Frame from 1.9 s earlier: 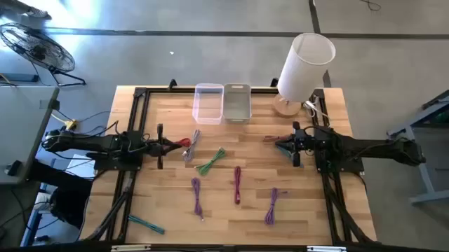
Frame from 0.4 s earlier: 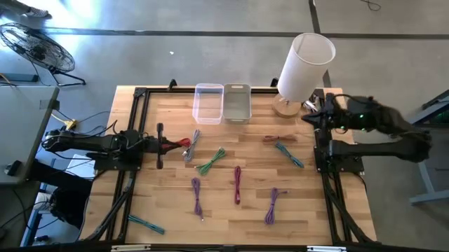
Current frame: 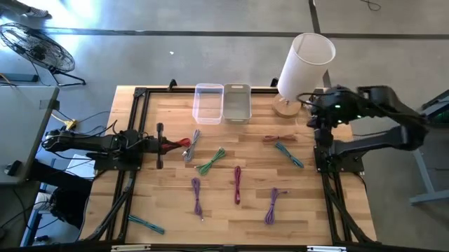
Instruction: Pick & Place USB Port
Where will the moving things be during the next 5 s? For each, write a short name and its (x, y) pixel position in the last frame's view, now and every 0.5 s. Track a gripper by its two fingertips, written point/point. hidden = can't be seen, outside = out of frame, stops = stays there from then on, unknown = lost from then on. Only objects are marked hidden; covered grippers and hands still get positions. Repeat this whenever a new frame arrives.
teal bundled USB cable: (289, 155) (289, 155) (289, 155) (289, 155) (289, 155) (289, 154) (283, 154) (268, 149) (254, 139) (241, 138) (220, 133)
robot's left gripper: (182, 146)/(182, 146) (182, 146)/(182, 146) (182, 147)/(182, 147) (182, 143)/(182, 144) (182, 144)/(182, 144) (182, 144)/(182, 144) (177, 136)/(177, 136) (171, 129)/(171, 131) (171, 120)/(171, 130) (191, 123)/(189, 135) (212, 123)/(210, 135)
robot's right gripper: (307, 126)/(307, 126) (304, 141)/(306, 134) (295, 154)/(299, 146) (293, 157)/(297, 150) (291, 160)/(295, 153) (290, 160)/(294, 154) (291, 157)/(292, 156) (268, 152)/(268, 151) (254, 142)/(254, 142) (239, 144)/(239, 143) (223, 137)/(223, 135)

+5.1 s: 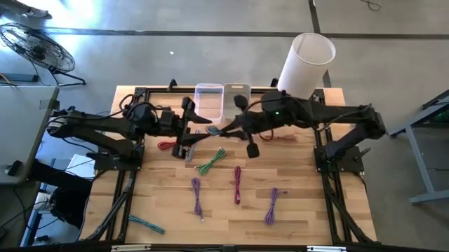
teal bundled USB cable: (215, 132) (210, 131) (205, 130) (204, 128) (202, 121) (193, 97) (201, 94) (204, 97) (206, 101) (205, 107) (206, 111)
robot's left gripper: (213, 123)/(211, 136) (214, 124)/(212, 136) (214, 124)/(212, 136) (216, 125)/(215, 133) (212, 119)/(212, 119) (198, 96)/(198, 96) (207, 87)/(208, 88) (210, 94)/(210, 94) (208, 97)/(210, 98) (205, 97)/(209, 100) (209, 93)/(212, 96)
robot's right gripper: (220, 135)/(220, 134) (216, 131)/(216, 130) (213, 133)/(213, 132) (211, 133)/(211, 132) (215, 132)/(215, 122) (244, 115)/(248, 103) (252, 123)/(255, 111) (252, 131)/(255, 119) (253, 132)/(256, 120) stops

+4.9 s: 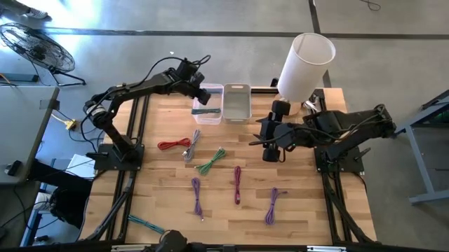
robot's left gripper: (207, 94)/(210, 97) (219, 98)/(220, 102) (212, 144)/(209, 144) (186, 184)/(185, 184) (173, 187)/(173, 187) (182, 167)/(182, 167) (182, 158)/(182, 158) (184, 149)/(184, 149) (183, 145)/(183, 147) stops
robot's right gripper: (254, 134)/(257, 122) (262, 140)/(263, 128) (279, 145)/(278, 134) (288, 158)/(286, 148) (279, 144)/(278, 134) (272, 141)/(272, 131) (280, 147)/(280, 138) (283, 145)/(283, 136) (285, 140)/(284, 132) (287, 144)/(285, 136) (286, 144)/(286, 142)

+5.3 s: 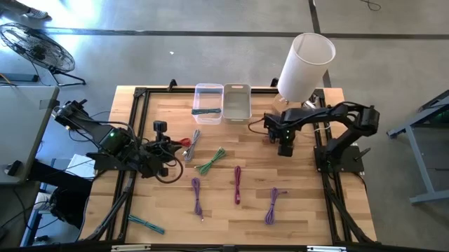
brown bundled USB cable: (279, 139) (264, 132) (245, 116) (241, 104) (242, 97) (244, 97) (241, 98) (238, 103) (235, 108) stops
robot's left gripper: (182, 143)/(182, 145) (182, 140)/(183, 142) (180, 131)/(181, 134) (177, 132)/(177, 134) (176, 134)/(177, 137) (176, 133)/(177, 136) (176, 135)/(176, 137) (175, 135)/(175, 138) (173, 140)/(173, 142) (168, 148)/(168, 151) (167, 143)/(166, 145)
robot's right gripper: (285, 144)/(285, 144) (265, 139)/(266, 138) (242, 118)/(243, 118) (232, 110)/(233, 110) (244, 103)/(244, 103) (242, 102)/(243, 102) (239, 104)/(240, 104) (237, 104)/(241, 104) (216, 104)/(217, 102) (224, 155)/(220, 152) (256, 167)/(251, 162)

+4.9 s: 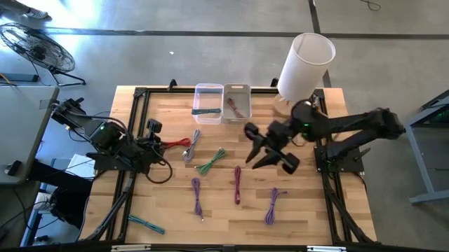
red bundled USB cable: (174, 144) (174, 144) (174, 144) (174, 144) (174, 144) (174, 144) (174, 144) (174, 144) (174, 144) (179, 143) (190, 128)
robot's left gripper: (168, 144)/(167, 146) (166, 138)/(165, 141) (170, 134)/(168, 143) (173, 131)/(170, 141) (166, 139)/(166, 146) (171, 137)/(170, 147) (172, 138)/(170, 148) (172, 139)/(171, 149) (170, 147)/(170, 149) (171, 147)/(172, 148) (190, 127)/(190, 128)
robot's right gripper: (252, 167)/(247, 162) (271, 163)/(268, 157) (276, 165)/(273, 159) (277, 167)/(274, 161) (278, 169)/(275, 164) (276, 166)/(274, 161) (275, 163)/(273, 158) (274, 163)/(272, 157) (274, 162)/(272, 157) (274, 163)/(272, 157) (272, 156)/(270, 150)

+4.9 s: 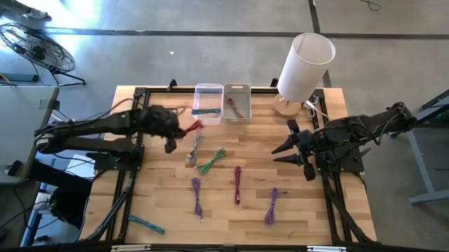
red bundled USB cable: (189, 130) (194, 117) (200, 121) (212, 125) (224, 128) (237, 132) (241, 134) (241, 133) (241, 133) (249, 123) (241, 110)
robot's left gripper: (186, 133)/(186, 134) (195, 120)/(195, 122) (203, 125)/(203, 126) (211, 125)/(211, 127) (228, 132)/(228, 133) (239, 136)/(239, 137) (243, 138)/(242, 139) (243, 137)/(242, 138) (243, 140)/(240, 146) (230, 142)/(226, 148) (204, 141)/(202, 144)
robot's right gripper: (273, 160)/(271, 154) (264, 141)/(264, 134) (260, 132)/(260, 123) (253, 132)/(254, 119) (244, 132)/(244, 119) (241, 139)/(239, 126) (241, 140)/(239, 127) (238, 137)/(237, 131) (238, 133)/(238, 131) (253, 120)/(254, 119) (234, 117)/(235, 116)

